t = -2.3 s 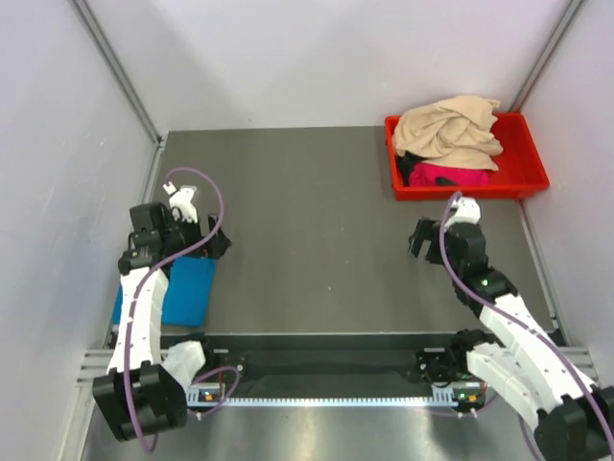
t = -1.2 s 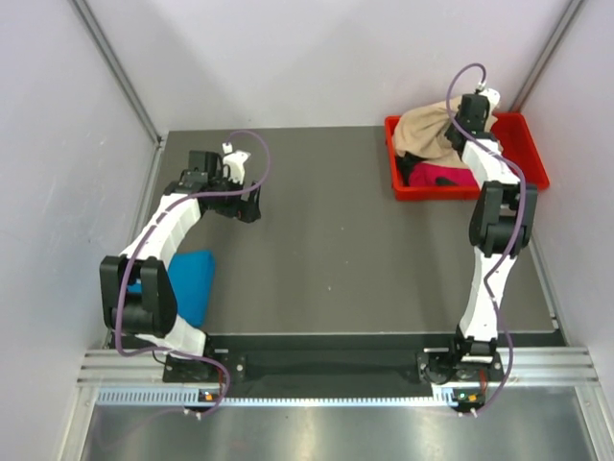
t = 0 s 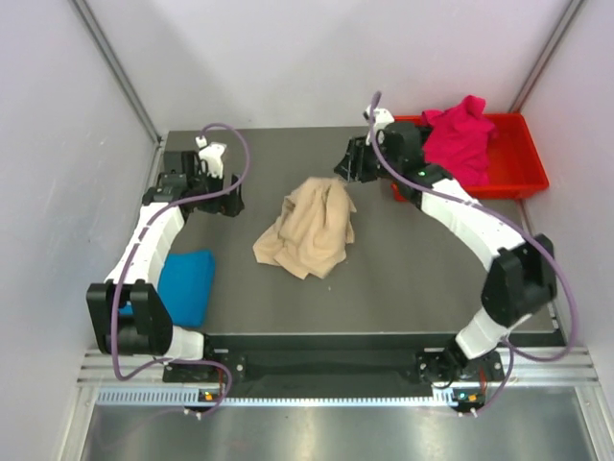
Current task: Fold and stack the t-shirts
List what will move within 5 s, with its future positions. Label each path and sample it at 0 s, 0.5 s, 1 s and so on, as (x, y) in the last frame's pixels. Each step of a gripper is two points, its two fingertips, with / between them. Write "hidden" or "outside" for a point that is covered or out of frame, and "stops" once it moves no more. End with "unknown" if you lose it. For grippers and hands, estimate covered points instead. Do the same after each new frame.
beige t-shirt: (310, 229) (310, 230) (309, 229) (276, 228) (316, 264) (294, 229) (296, 226) (296, 225) (297, 224) (313, 219) (336, 214)
robot's left gripper: (215, 200)/(243, 206) (248, 231)/(271, 243) (264, 252)/(264, 252) (223, 214)/(223, 214) (184, 198)/(184, 198) (191, 166)/(192, 166) (214, 193)/(227, 199) (245, 261)/(254, 276) (248, 259)/(253, 269) (243, 256)/(243, 256) (247, 232)/(247, 232)
robot's right gripper: (336, 168)/(349, 166) (350, 215)/(372, 211) (334, 255)/(336, 255) (347, 224)/(347, 224) (398, 202)/(398, 202) (389, 193)/(390, 193) (386, 195)/(407, 196) (391, 256)/(411, 256) (403, 251)/(403, 251) (426, 226)/(426, 226) (463, 182)/(463, 182)

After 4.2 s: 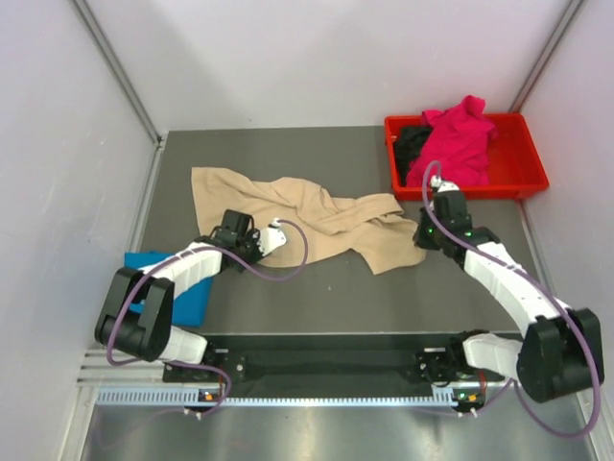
beige t-shirt: (298, 223) (322, 217) (339, 218) (341, 228) (339, 227) (335, 226) (299, 154) (291, 136) (300, 182) (308, 223) (303, 213)
robot's left gripper: (248, 257)/(251, 262) (237, 217)/(237, 217) (248, 242)/(249, 243) (230, 223)/(238, 232) (259, 250)/(264, 258) (257, 242)/(257, 242) (148, 120)/(148, 120) (104, 73)/(104, 73) (167, 217)/(167, 217) (181, 268)/(181, 268) (181, 231)/(181, 231)
robot's right gripper: (416, 238)/(416, 238) (441, 200)/(441, 200) (454, 188)/(454, 188) (453, 194)/(453, 194) (451, 197)/(451, 197) (450, 197)/(450, 197) (413, 84)/(413, 84) (437, 47)/(437, 47) (430, 220)/(430, 220) (419, 267)/(419, 267) (405, 215)/(405, 215)

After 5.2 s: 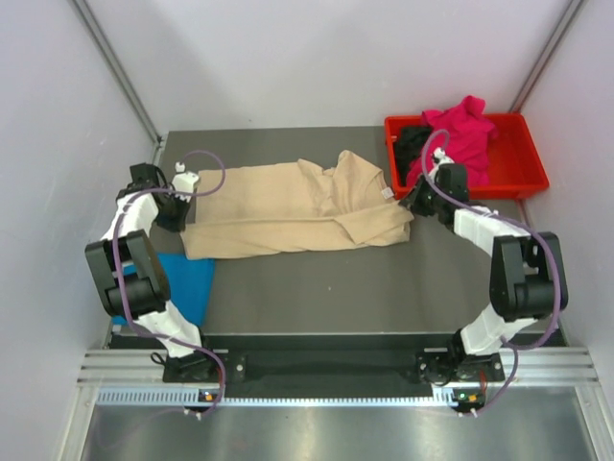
beige t-shirt: (299, 208) (299, 207) (300, 206) (301, 206) (312, 215) (328, 243) (332, 257) (334, 259) stops
robot's left gripper: (184, 229)/(184, 229) (185, 224)/(185, 224) (192, 216)/(202, 221) (223, 246)/(232, 257) (232, 249)/(232, 249) (250, 292)/(250, 292) (244, 301)/(246, 317) (220, 246)/(236, 259) (213, 227)/(233, 238) (216, 218)/(235, 229) (209, 215)/(228, 224)
robot's right gripper: (400, 203)/(400, 203) (397, 190)/(397, 190) (404, 201)/(414, 203) (400, 230)/(402, 230) (422, 246)/(422, 246) (447, 273)/(447, 274) (450, 275)/(464, 292) (437, 262)/(453, 274) (450, 269)/(450, 269) (465, 274)/(473, 286) (422, 192)/(430, 193)

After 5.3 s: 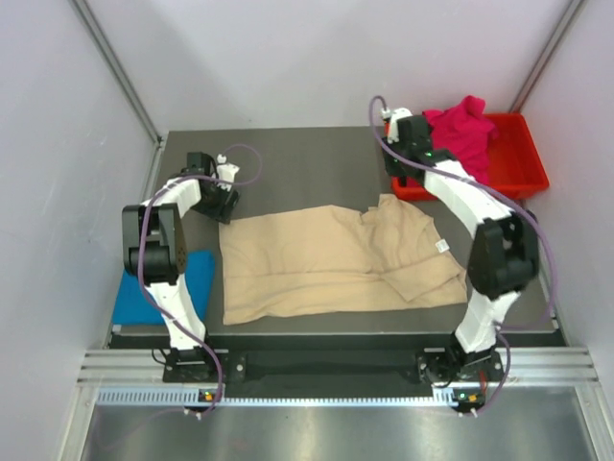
beige t-shirt: (337, 262) (337, 262) (337, 262) (337, 264) (339, 267) (341, 271) (343, 277) stops
robot's left gripper: (210, 214)/(229, 222) (214, 215)/(229, 221) (218, 217)/(230, 222) (229, 221)/(229, 221) (226, 229)/(226, 229) (225, 245)/(225, 245) (232, 276)/(232, 276) (233, 276)/(233, 276) (232, 270)/(232, 270) (232, 267)/(232, 267) (232, 264)/(232, 264)
robot's right gripper: (386, 168)/(393, 166) (370, 187)/(381, 180) (374, 201)/(384, 194) (385, 199)/(385, 199) (397, 189)/(397, 189) (426, 224)/(427, 224) (436, 255)/(452, 262) (426, 255)/(435, 259) (436, 252)/(436, 252) (430, 248)/(434, 250) (425, 247)/(429, 249)

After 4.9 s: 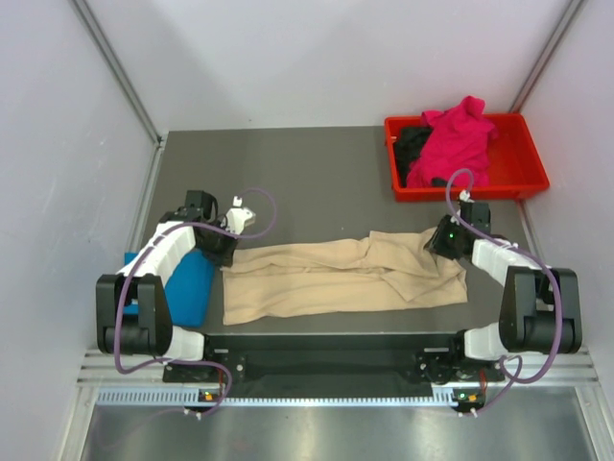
beige t-shirt: (343, 277) (343, 277) (339, 273) (333, 269) (339, 273) (343, 269) (348, 262) (345, 274) stops
robot's left gripper: (232, 265)/(232, 265) (231, 263)/(231, 263) (228, 223)/(228, 223) (225, 215)/(225, 215) (228, 223)/(228, 223) (229, 223)/(229, 223) (228, 230)/(228, 230) (231, 270)/(231, 270) (229, 274)/(229, 274) (224, 261)/(235, 278) (224, 239)/(242, 253)
robot's right gripper: (426, 247)/(431, 249) (425, 250)/(425, 250) (432, 202)/(432, 202) (438, 199)/(442, 201) (419, 237)/(430, 244) (428, 223)/(428, 223) (440, 188)/(440, 188) (452, 224)/(452, 224) (444, 246)/(444, 246) (446, 271)/(455, 281) (448, 223)/(458, 230)

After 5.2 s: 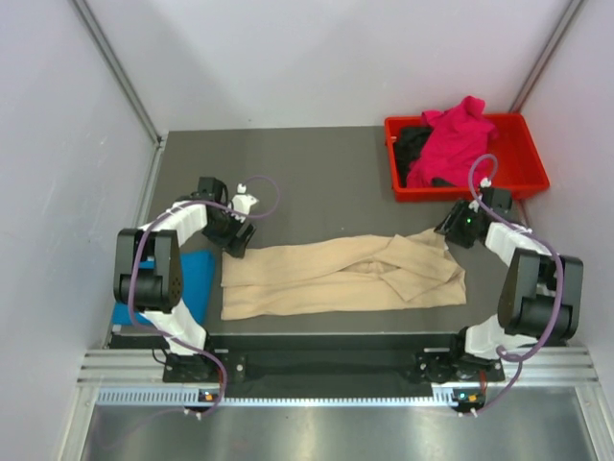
beige t-shirt: (344, 276) (344, 275) (350, 264) (350, 260) stops
robot's left gripper: (224, 242)/(243, 256) (242, 246)/(242, 246) (240, 236)/(240, 236) (240, 223)/(240, 223) (235, 230)/(247, 237) (240, 228)/(249, 233) (246, 230)/(246, 230) (243, 228)/(243, 228) (233, 211)/(240, 215) (227, 237)/(243, 248) (239, 239)/(239, 239)
robot's right gripper: (437, 230)/(447, 237) (446, 231)/(446, 231) (459, 218)/(459, 218) (448, 216)/(460, 224) (449, 233)/(449, 233) (453, 215)/(453, 215) (453, 213)/(465, 221) (450, 256)/(465, 267) (451, 264)/(465, 275) (456, 271)/(470, 287) (457, 283)/(458, 285)

